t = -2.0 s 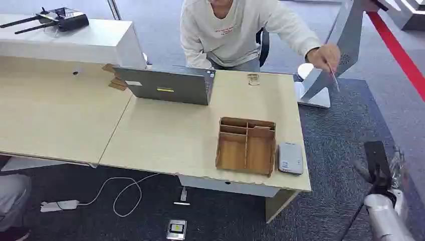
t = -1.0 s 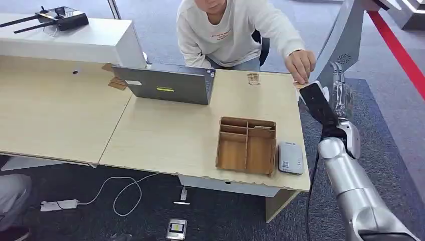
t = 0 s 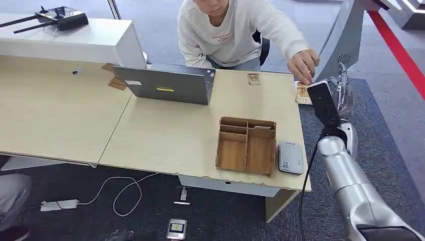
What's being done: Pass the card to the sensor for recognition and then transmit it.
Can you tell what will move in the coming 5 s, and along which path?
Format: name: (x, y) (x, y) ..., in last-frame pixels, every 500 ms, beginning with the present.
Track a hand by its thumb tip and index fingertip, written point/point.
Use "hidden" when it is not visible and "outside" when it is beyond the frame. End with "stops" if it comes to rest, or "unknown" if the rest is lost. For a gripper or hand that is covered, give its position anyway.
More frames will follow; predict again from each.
yellow printed card: (304, 93) (310, 88) (309, 91) (307, 94) (315, 92) (323, 89) (331, 87) (360, 106) (350, 119) (328, 132) (307, 143)
right robot hand: (319, 93)/(330, 79) (320, 90)/(331, 81) (319, 91)/(330, 82) (318, 91)/(329, 83) (322, 90)/(331, 82) (326, 89)/(334, 81) (329, 89)/(337, 81) (359, 106)/(363, 99) (348, 118)/(352, 111) (325, 131)/(329, 124) (304, 142)/(307, 135)
left robot hand: (143, 239)/(132, 232) (143, 239)/(132, 231) (143, 239)/(132, 231) (143, 239)/(132, 232) (143, 239)/(132, 232) (143, 239)/(133, 232) (143, 239)/(133, 232) (137, 240)/(126, 236) stops
human hand on the left: outside outside outside outside outside outside outside (220, 67)/(214, 70) (212, 54)/(208, 62) (210, 51)/(206, 60) (210, 51)/(206, 60)
human hand on the right: (303, 81)/(309, 84) (306, 78)/(312, 81) (304, 80)/(311, 83) (303, 83)/(309, 86) (284, 69)/(287, 73) (265, 56)/(265, 61) (246, 43)/(243, 48) (238, 53)/(239, 58) (233, 49)/(235, 58) stops

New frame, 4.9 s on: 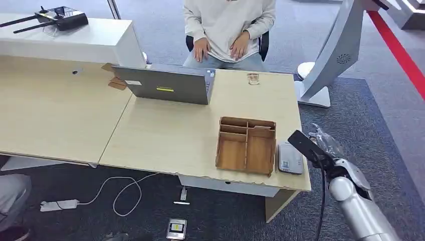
yellow printed card: (309, 142) (295, 145) (290, 144) (313, 137) (323, 143) (320, 144) (314, 145) (306, 149) (297, 155) (294, 155) (304, 139)
right robot hand: (307, 141)/(310, 134) (292, 143)/(295, 137) (286, 143)/(288, 137) (309, 137)/(313, 131) (319, 142)/(323, 136) (317, 143)/(320, 136) (310, 144)/(314, 137) (303, 148)/(307, 142) (295, 153)/(299, 148) (292, 154)/(295, 149) (301, 139)/(305, 132)

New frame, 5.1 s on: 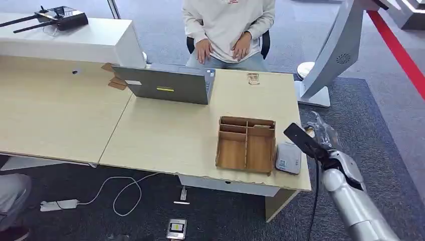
yellow printed card: (307, 134) (314, 105) (273, 81) (265, 92) (257, 83) (258, 79) stops
right robot hand: (304, 134)/(308, 127) (311, 104)/(315, 96) (267, 81)/(271, 71) (260, 93)/(263, 84) (257, 98)/(268, 72) (280, 95)/(297, 54) (283, 107)/(297, 70) (277, 112)/(290, 73) (271, 113)/(283, 70) (249, 123)/(258, 92) (245, 131)/(257, 103)
left robot hand: (139, 240)/(127, 236) (141, 240)/(129, 235) (145, 237)/(134, 229) (146, 235)/(136, 227) (146, 235)/(136, 226) (145, 236)/(133, 228) (141, 238)/(130, 231) stops
human hand on the right: (232, 49)/(233, 57) (251, 26)/(250, 33) (260, 64)/(267, 71) (255, 82)/(261, 87) (253, 76)/(259, 79) (258, 70)/(260, 73) (238, 50)/(239, 60) (232, 49)/(233, 58) (230, 53)/(231, 60) stops

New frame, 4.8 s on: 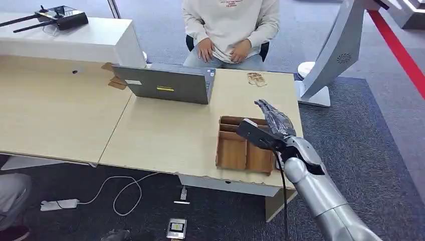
tan patterned card: (263, 128) (263, 128) (263, 128) (263, 128) hidden hidden (283, 119) (297, 96) hidden hidden hidden
right robot hand: (244, 130)/(256, 102) (246, 132)/(258, 105) (248, 132)/(259, 108) (250, 133)/(260, 110) (258, 131)/(264, 118) (268, 127)/(272, 119) (285, 114)/(290, 105) (305, 90)/(311, 81) (253, 68)/(256, 57) (239, 84)/(243, 75) (239, 90)/(244, 82)
left robot hand: (141, 239)/(129, 231) (141, 239)/(129, 231) (141, 239)/(129, 232) (141, 239)/(129, 232) (141, 239)/(129, 233) (141, 240)/(129, 233) (141, 240)/(128, 233) (141, 239)/(129, 232) (145, 235)/(135, 224) stops
human hand on the right: (231, 53)/(232, 59) (231, 53)/(232, 59) (231, 53)/(232, 59) (231, 53)/(232, 59) (231, 53)/(232, 59) (231, 53)/(232, 59) (231, 50)/(232, 56) (233, 45)/(234, 52) (243, 127)/(250, 136) (246, 111)/(251, 120) (247, 87)/(251, 93)

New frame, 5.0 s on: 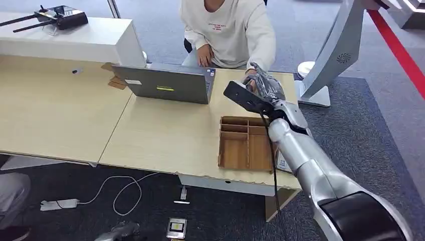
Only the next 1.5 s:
right robot hand: (239, 90)/(244, 82) (248, 77)/(255, 60) (311, 138)/(330, 122) (375, 198)/(404, 184)
human hand on the left: (212, 57)/(210, 65) (214, 55)/(211, 64) (206, 60)/(201, 68) (197, 65)/(191, 72)
human hand on the right: (247, 87)/(251, 93) (250, 79)/(256, 86) (259, 90)/(267, 93) (268, 101)/(278, 99)

